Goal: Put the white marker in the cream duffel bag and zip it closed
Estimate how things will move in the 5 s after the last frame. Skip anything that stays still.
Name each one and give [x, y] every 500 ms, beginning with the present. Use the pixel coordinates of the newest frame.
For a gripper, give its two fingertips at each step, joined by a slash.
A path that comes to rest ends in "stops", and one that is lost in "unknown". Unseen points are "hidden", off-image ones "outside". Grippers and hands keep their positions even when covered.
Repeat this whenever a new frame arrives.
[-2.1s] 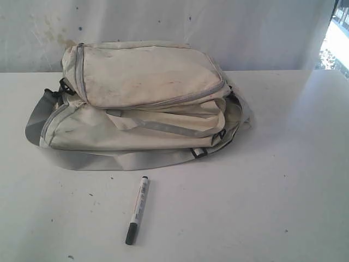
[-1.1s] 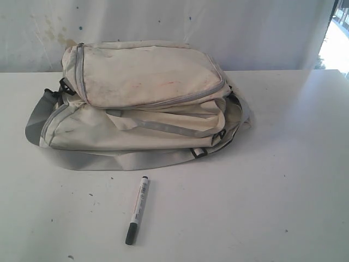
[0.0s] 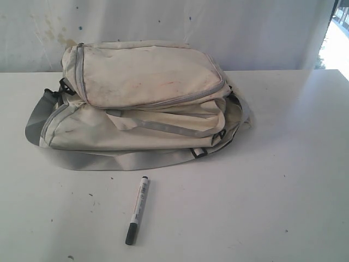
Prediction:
cream duffel bag: [140, 105] [140, 105] [140, 105] [140, 105] [140, 105] [140, 105] [140, 104] [141, 97] [148, 79] [168, 78] [182, 84]
robot's left gripper: outside outside outside/[22, 105] [37, 93]/[70, 82] [70, 95]/[94, 78] [78, 102]/[97, 85] [94, 88]/[94, 87] [98, 52]/[98, 51] [101, 4]/[101, 3] [116, 7]/[116, 6] [118, 21]/[119, 20]
robot's right gripper: outside [339, 108]/outside [272, 103]/[303, 113] [229, 88]/[255, 97] [217, 87]/[239, 96] [213, 94]/[228, 98] [215, 96]/[218, 97] [215, 73]/[218, 74] [231, 45]/[234, 46] [261, 36]/[264, 38] [266, 42]/[268, 44]

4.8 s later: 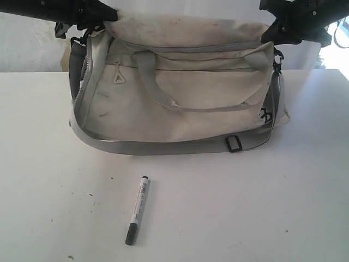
cream duffel bag: [178, 82] [188, 87] [199, 93] [203, 103] [197, 110] [197, 110] [189, 110] stops
robot's left gripper: [118, 18]/[118, 17] [128, 32]/[129, 31] [154, 40]/[155, 40] [149, 57]/[150, 56] [117, 93]/[142, 87] [87, 80]/[111, 59] [75, 87]/[91, 59] [72, 64]/[81, 35] [74, 57]/[89, 40] [95, 53]/[112, 39] [104, 68]/[119, 56]
robot's right gripper: [265, 41]/[268, 43] [274, 45]/[277, 47] [292, 44]/[294, 46] [287, 59]/[289, 61] [268, 68]/[285, 76] [262, 66]/[280, 73] [234, 72]/[252, 77] [261, 66]/[282, 66] [264, 65]/[286, 66] stops

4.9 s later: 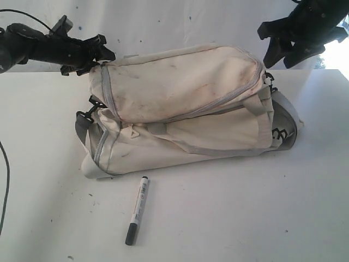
cream duffel bag: [188, 111] [183, 110] [179, 108] stops
robot's left gripper: [103, 67]/[117, 56] [113, 68]/[126, 60] [119, 59]/[121, 58] [115, 53]/[119, 53] [104, 51]/[118, 48] [106, 58]/[120, 53] [105, 59]/[113, 56] [106, 60]/[113, 59] [110, 60]/[110, 60] [115, 55]/[115, 55] [118, 52]/[121, 55]

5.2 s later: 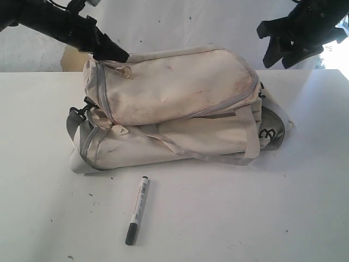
cream duffel bag: [177, 109] [177, 109] [177, 109] [177, 109] [178, 110] [180, 110] [183, 111] stops
robot's left gripper: [120, 51]/[129, 60] [106, 51]/[121, 49] [73, 62]/[93, 54] [87, 66]/[103, 48] [101, 68]/[106, 62] [110, 67]/[111, 66] [119, 55]/[120, 53] [120, 52]/[121, 50] [120, 52]/[121, 50] [120, 54]/[121, 52] [119, 51]/[120, 49]
robot's right gripper: [265, 65]/[283, 66] [245, 57]/[262, 60] [214, 61]/[230, 62] [189, 76]/[202, 71] [167, 75]/[180, 67] [131, 76]/[147, 63] [127, 70]/[143, 58] [124, 81]/[139, 70] [130, 79]/[141, 71] [128, 89]/[130, 88] [126, 89]/[128, 88]

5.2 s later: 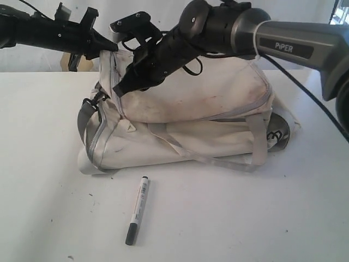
cream duffel bag: [185, 111] [182, 114] [175, 114] stops
robot's left gripper: [118, 50]/[119, 48] [107, 62]/[108, 61] [98, 69]/[99, 68] [78, 62]/[96, 43] [77, 54]/[94, 37] [85, 81]/[105, 67] [116, 87]/[132, 67] [126, 89]/[141, 70] [129, 93]/[144, 74] [129, 100]/[144, 81] [131, 94]/[144, 74]
robot's right gripper: [125, 89]/[128, 87] [142, 99]/[145, 98] [182, 105]/[185, 102] [175, 97]/[179, 95] [173, 93]/[176, 92] [173, 93]/[176, 91] [173, 93]/[176, 91] [172, 93]/[175, 91] [172, 92]/[175, 91] [170, 91]/[173, 89] [168, 91]/[172, 89]

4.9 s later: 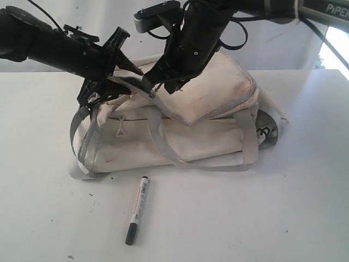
cream duffel bag: [175, 114] [175, 113] [173, 113] [171, 112] stops
robot's left gripper: [132, 92]/[145, 72] [135, 87]/[136, 85] [117, 80]/[118, 77] [116, 80]/[117, 77] [116, 82]/[117, 80] [110, 91]/[117, 81] [81, 113]/[102, 98] [35, 118]/[63, 110] [4, 152]/[35, 148] [0, 164]/[32, 161] [0, 163]/[32, 160]
robot's right gripper: [169, 91]/[172, 89] [171, 96]/[174, 94] [184, 104]/[187, 102] [262, 90]/[265, 89] [281, 106]/[285, 105] [256, 107]/[275, 105] [250, 94]/[274, 93] [219, 94]/[241, 91] [179, 101]/[199, 92] [139, 109]/[159, 96] [100, 126]/[117, 107]

